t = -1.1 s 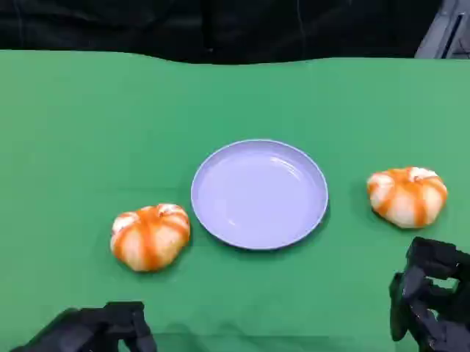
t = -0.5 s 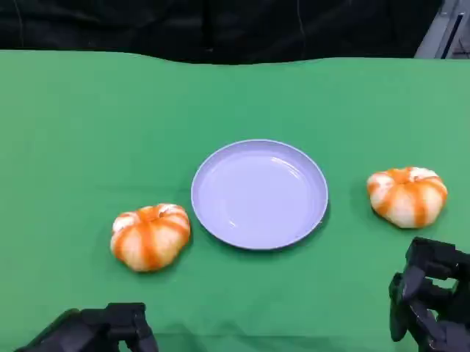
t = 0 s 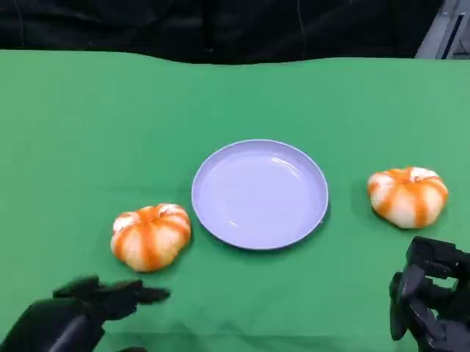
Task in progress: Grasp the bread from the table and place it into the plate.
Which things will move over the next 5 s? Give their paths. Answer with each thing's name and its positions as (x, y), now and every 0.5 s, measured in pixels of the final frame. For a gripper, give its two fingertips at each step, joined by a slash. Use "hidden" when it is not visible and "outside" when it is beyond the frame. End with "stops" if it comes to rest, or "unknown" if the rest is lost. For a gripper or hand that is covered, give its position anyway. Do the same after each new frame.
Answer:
orange-striped bread bun: (151, 238) (151, 238) (151, 238) (151, 238) (151, 238) (153, 231) (168, 215) (223, 177) (245, 180) (256, 195) (267, 210)
left gripper: (144, 350)/(169, 294) (153, 300)/(164, 205) (159, 274)/(163, 190) (162, 275)/(164, 202) (162, 272)/(166, 206) (167, 266)/(169, 206) (178, 242)/(179, 198) (229, 210)/(233, 164) (239, 206)/(253, 149) (236, 210)/(262, 140) (234, 213)/(271, 132)
right gripper: (413, 303)/(397, 338) (410, 302)/(395, 336) (408, 306)/(392, 341) (406, 307)/(390, 343) (405, 307)/(389, 343) (405, 310)/(389, 347) (404, 312)/(388, 348) (403, 312)/(387, 349) (401, 314)/(384, 350) (398, 315)/(381, 350) (394, 317)/(377, 351)

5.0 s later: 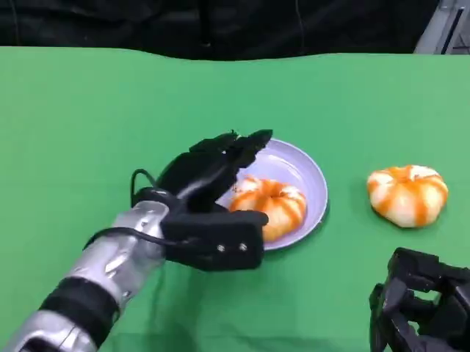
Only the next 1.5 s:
left gripper: (234, 213)/(271, 132) (189, 239)/(210, 219) (116, 323)/(136, 350) (112, 326)/(132, 351)
right gripper: (394, 317)/(377, 351) (396, 308)/(379, 343) (406, 301)/(390, 335) (413, 301)/(397, 336)

